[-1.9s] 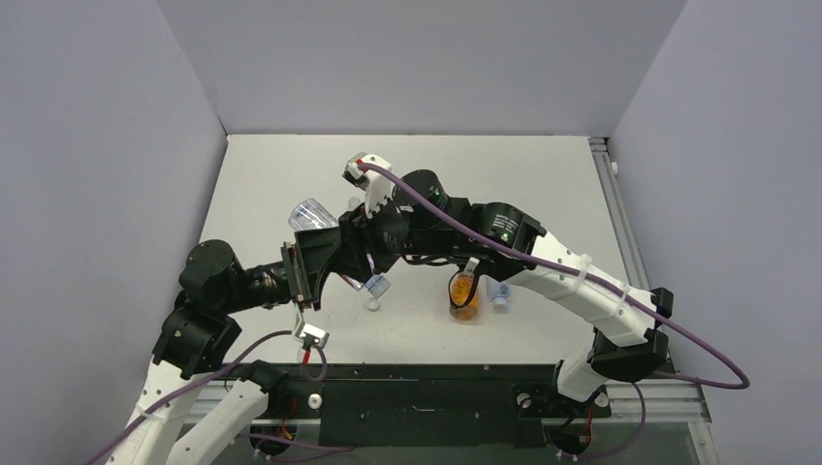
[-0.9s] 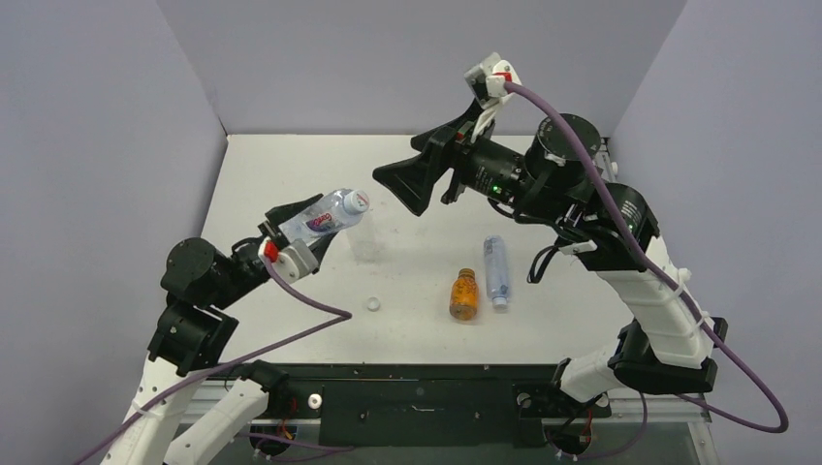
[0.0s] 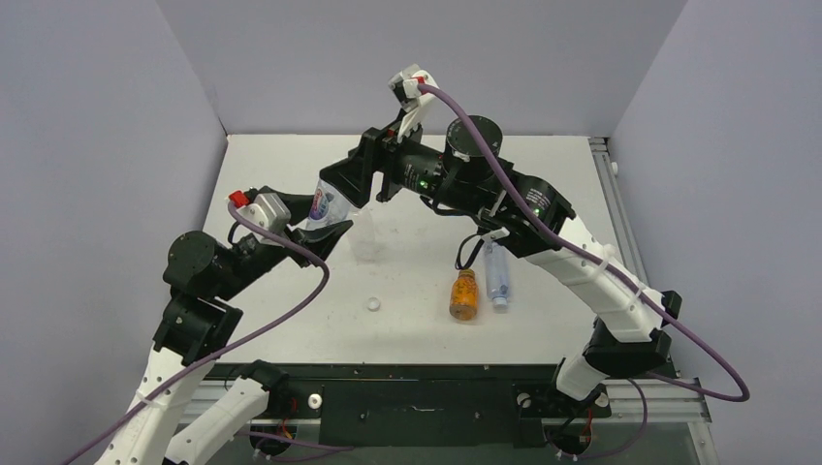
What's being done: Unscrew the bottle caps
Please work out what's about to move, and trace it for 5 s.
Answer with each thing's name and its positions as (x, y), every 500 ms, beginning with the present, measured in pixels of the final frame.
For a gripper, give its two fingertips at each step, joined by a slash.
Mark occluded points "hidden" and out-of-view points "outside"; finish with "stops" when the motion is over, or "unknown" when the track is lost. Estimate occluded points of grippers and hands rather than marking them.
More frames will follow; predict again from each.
clear labelled water bottle: (329, 202) (327, 199) (327, 198) (336, 229) (338, 218) (328, 194) (324, 189) (325, 189) (334, 214) (343, 231) (332, 207)
white cap with red logo: (343, 168) (339, 164) (339, 162) (346, 179) (350, 171) (337, 153) (333, 151) (334, 152) (343, 171) (353, 186) (344, 168)
robot's left gripper: (337, 200)/(352, 218) (336, 199)/(351, 217) (336, 197)/(351, 215) (357, 216)/(363, 239) (359, 220)/(364, 243) (335, 187)/(350, 204) (332, 189)/(348, 205) (335, 192)/(350, 209) (351, 201)/(361, 220) (362, 235)/(363, 259) (344, 193)/(357, 213)
robot's right gripper: (322, 171)/(343, 156) (314, 167)/(331, 156) (317, 167)/(326, 160) (319, 183)/(321, 172) (322, 204)/(332, 165) (323, 154)/(355, 132) (316, 156)/(330, 148) (313, 154)/(323, 147) (317, 165)/(325, 156) (335, 214)/(335, 189) (321, 159)/(352, 130)

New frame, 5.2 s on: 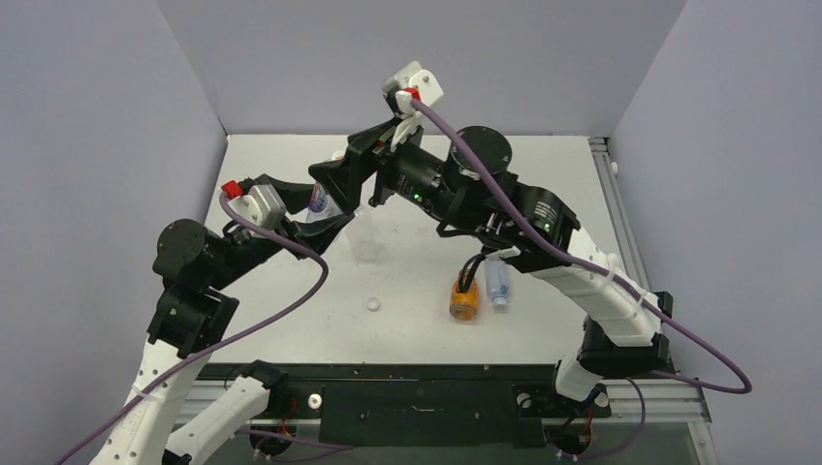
clear labelled water bottle: (326, 197) (327, 197) (343, 218) (344, 215) (330, 190) (328, 189) (348, 223) (344, 222) (329, 194) (331, 200) (348, 237)
white cap with red logo: (339, 159) (339, 158) (354, 172) (355, 172) (337, 151) (335, 150) (359, 177) (355, 180) (341, 156) (343, 161) (360, 194)
robot's left gripper: (340, 190)/(354, 210) (339, 192)/(353, 211) (363, 219)/(368, 241) (357, 208)/(365, 228) (338, 189)/(352, 207) (338, 190)/(352, 208) (366, 228)/(368, 251) (360, 212)/(367, 235) (335, 187)/(350, 205) (341, 192)/(355, 210) (369, 235)/(370, 259)
robot's right gripper: (311, 167)/(341, 143) (318, 164)/(328, 156) (330, 193)/(331, 182) (328, 188)/(358, 151) (318, 161)/(350, 144) (319, 160)/(330, 153) (346, 203)/(348, 191) (340, 162)/(371, 131) (308, 156)/(345, 139) (322, 156)/(332, 150) (336, 207)/(336, 195)

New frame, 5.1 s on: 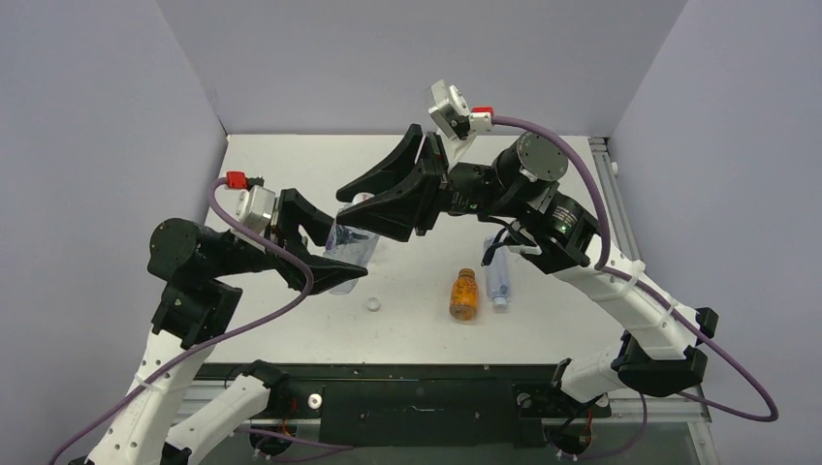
clear labelled water bottle: (352, 245) (346, 217) (334, 196) (334, 202) (342, 213) (351, 224) (343, 209) (335, 194) (331, 190) (338, 205) (345, 222)
white cap with red logo: (363, 200) (357, 175) (346, 156) (361, 162) (395, 173) (429, 184) hidden hidden hidden (396, 316) (396, 316)
robot's left gripper: (370, 242)/(369, 265) (363, 209)/(370, 230) (342, 188)/(356, 206) (342, 192)/(355, 210) (367, 225)/(372, 246) (366, 224)/(371, 244) (351, 198)/(362, 215) (345, 190)/(356, 205) (337, 184)/(349, 198) (353, 208)/(360, 226) (359, 230)/(363, 250)
robot's right gripper: (337, 216)/(336, 204) (352, 185)/(377, 146) (320, 167)/(354, 147) (326, 159)/(337, 152) (357, 190)/(360, 178) (407, 189)/(412, 179) (406, 284)/(413, 279) (394, 305)/(401, 300) (384, 307)/(409, 292) (388, 186)/(413, 156) (328, 209)/(345, 182)

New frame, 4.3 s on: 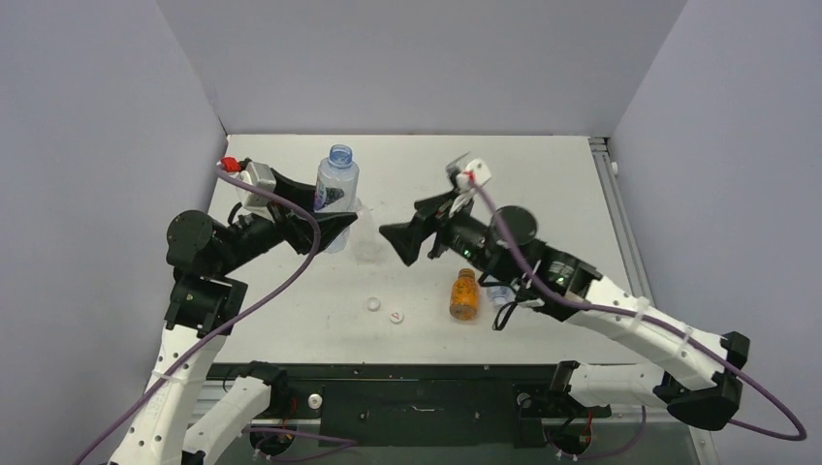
clear labelled water bottle: (335, 199) (343, 216) (350, 233) (378, 233) (410, 236) stops
robot's left gripper: (346, 195)/(355, 211) (358, 226)/(362, 246) (358, 221)/(366, 262) (338, 205)/(360, 243) (328, 218)/(353, 253) (321, 219)/(347, 257) (317, 221)/(344, 259) (317, 220)/(344, 258) (320, 218)/(347, 256) (327, 222)/(351, 261) (335, 224)/(356, 262)
robot's right gripper: (381, 228)/(409, 208) (347, 197)/(366, 162) (334, 201)/(339, 193) (396, 186)/(405, 181) (398, 209)/(407, 206) (397, 206)/(406, 204) (394, 215)/(419, 211) (394, 207)/(427, 202) (433, 218)/(468, 221) (441, 276)/(475, 276) (450, 293)/(480, 293)

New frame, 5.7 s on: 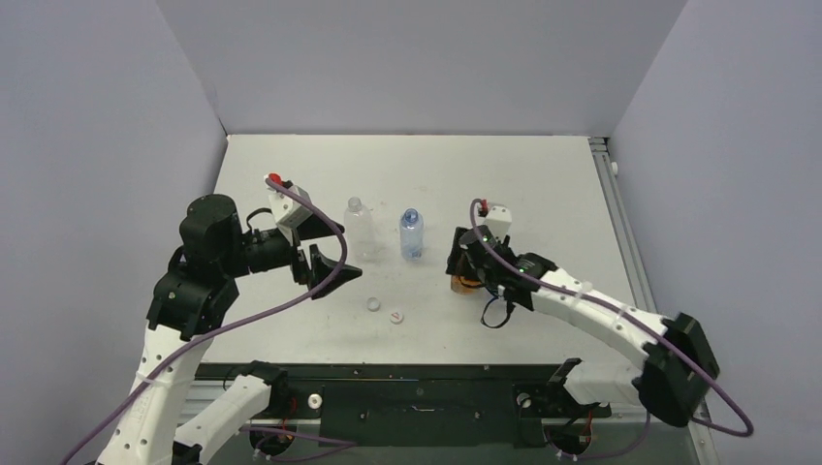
orange juice bottle with gold cap: (466, 267) (447, 202) (401, 199) (364, 201) (354, 209) (351, 220) (350, 223) (354, 222) (360, 220) (366, 218) (369, 218)
robot's left gripper: (347, 232)/(363, 270) (382, 218)/(386, 252) (384, 216)/(379, 253) (381, 226)/(375, 258) (370, 226)/(368, 252) (365, 231)/(368, 260) (364, 233)/(367, 263) (365, 231)/(369, 262) (369, 218)/(375, 262) (375, 215)/(379, 256) (378, 231)/(377, 252)
robot's right gripper: (451, 262)/(472, 265) (427, 186)/(449, 184) (363, 191)/(386, 180) (335, 195)/(357, 180) (320, 207)/(348, 182) (345, 196)/(371, 161) (330, 209)/(351, 188) (338, 202)/(350, 191) (345, 201)/(357, 190) (356, 201)/(367, 189) (352, 204)/(364, 192)

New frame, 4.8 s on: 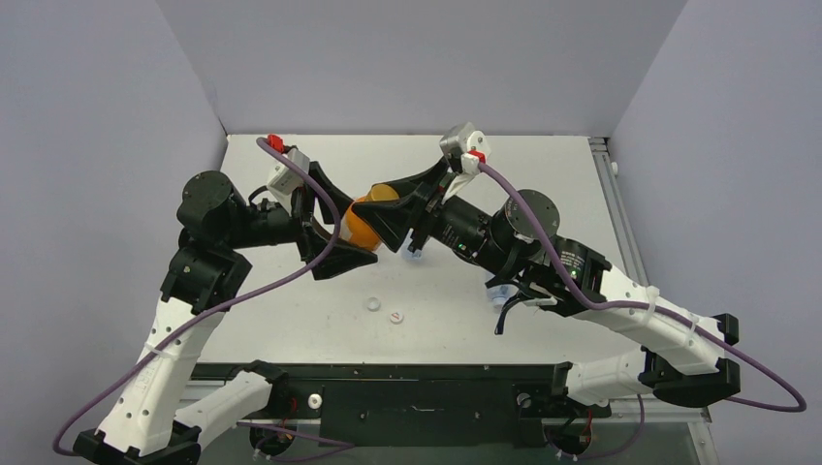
orange juice bottle with gold cap: (369, 218) (369, 218) (362, 210) (362, 208) (365, 207) (369, 213) (363, 205) (352, 198) stops
robot's left gripper: (377, 220)/(378, 257) (377, 229)/(377, 254) (370, 218)/(374, 244) (369, 216)/(374, 240) (372, 217)/(377, 241) (378, 225)/(378, 250) (374, 220)/(377, 244) (359, 202)/(370, 225) (358, 204)/(369, 227) (371, 222)/(374, 247) (368, 208)/(376, 232)
robot's right gripper: (355, 204)/(366, 192) (352, 202)/(380, 176) (356, 180)/(383, 161) (347, 190)/(361, 181) (347, 192)/(359, 181) (352, 203)/(360, 189) (354, 202)/(378, 172) (343, 180)/(369, 164) (344, 183)/(357, 174) (351, 204)/(357, 189) (342, 181)/(373, 154)

